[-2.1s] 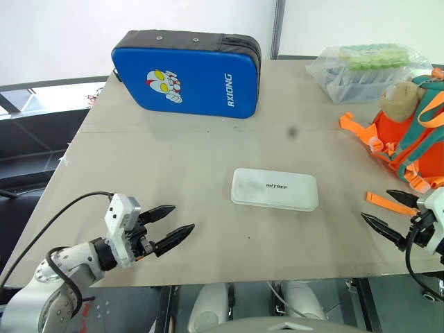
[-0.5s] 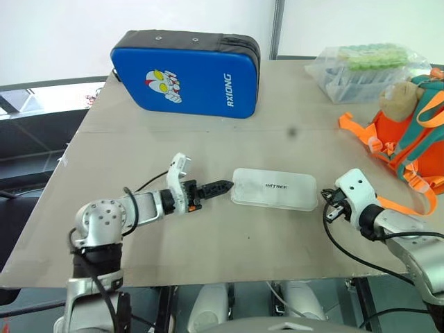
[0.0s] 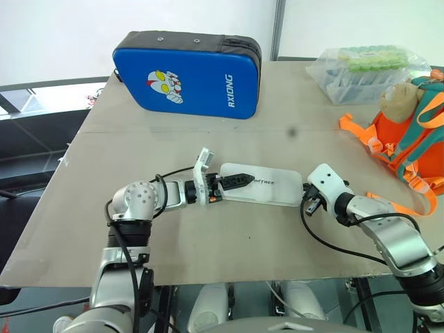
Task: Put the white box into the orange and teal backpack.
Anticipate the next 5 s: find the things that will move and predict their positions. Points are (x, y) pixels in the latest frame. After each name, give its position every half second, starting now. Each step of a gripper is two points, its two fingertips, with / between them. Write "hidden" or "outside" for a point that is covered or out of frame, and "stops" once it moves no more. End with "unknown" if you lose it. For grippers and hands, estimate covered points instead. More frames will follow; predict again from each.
white box: (261, 185) (262, 179) (259, 145) (235, 126) (204, 103) (165, 97) (142, 126) (127, 139) (158, 138) (184, 123) (203, 117)
orange and teal backpack: (420, 133) (420, 133) (420, 133) (388, 127) (349, 119) (290, 122) (261, 158) (263, 147) (268, 138) (283, 133) (302, 139)
beige plush keychain: (399, 101) (398, 100) (396, 100) (359, 89) (317, 76) (267, 95) (265, 194) (265, 173) (263, 159) (253, 149) (263, 144)
left gripper: (255, 178)/(246, 182) (252, 177)/(246, 180) (248, 146)/(243, 148) (226, 129)/(222, 133) (198, 109)/(195, 113) (162, 103)/(160, 107) (138, 133)/(134, 136) (121, 148)/(118, 150) (155, 150)/(150, 150) (181, 137)/(175, 134) (197, 129)/(191, 125)
right gripper: (302, 187)/(314, 182) (318, 185)/(328, 181) (387, 171)/(390, 167) (364, 130)/(368, 127) (328, 93)/(333, 90) (288, 101)/(295, 99) (268, 166)/(273, 162) (273, 142)/(278, 139) (275, 140)/(280, 136) (274, 155)/(280, 151) (275, 159)/(282, 154)

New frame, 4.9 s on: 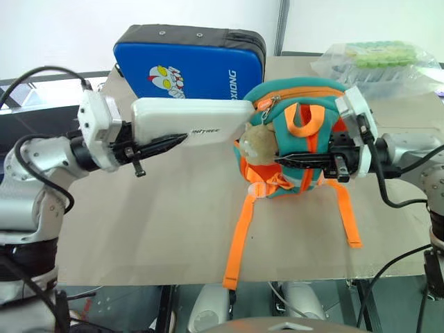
white box: (193, 123) (243, 94) (257, 104) (268, 106) hidden hidden hidden hidden hidden hidden hidden
orange and teal backpack: (296, 137) (325, 147) (333, 153) (329, 154) (307, 164) (316, 161) (301, 156) (299, 155) (297, 153) (297, 148) (317, 100)
beige plush keychain: (259, 144) (278, 142) (285, 148) (269, 126) (257, 155) (262, 152) (257, 154) (258, 155) (249, 166) (229, 197) (232, 135)
left gripper: (188, 135)/(182, 130) (231, 109)/(227, 103) (243, 119)/(239, 112) (254, 121)/(251, 113) (279, 146)/(277, 139) (295, 151)/(292, 138) (225, 145)/(221, 129) (253, 161)/(247, 146) (243, 167)/(238, 163) (225, 197)/(221, 194) (229, 138)/(223, 135)
right gripper: (273, 160)/(280, 155) (280, 157)/(287, 152) (289, 158)/(294, 152) (286, 160)/(291, 153) (279, 170)/(283, 162) (276, 162)/(281, 155) (282, 173)/(286, 168) (284, 169)/(288, 165) (290, 150)/(295, 147) (316, 122)/(321, 119) (346, 78)/(354, 72)

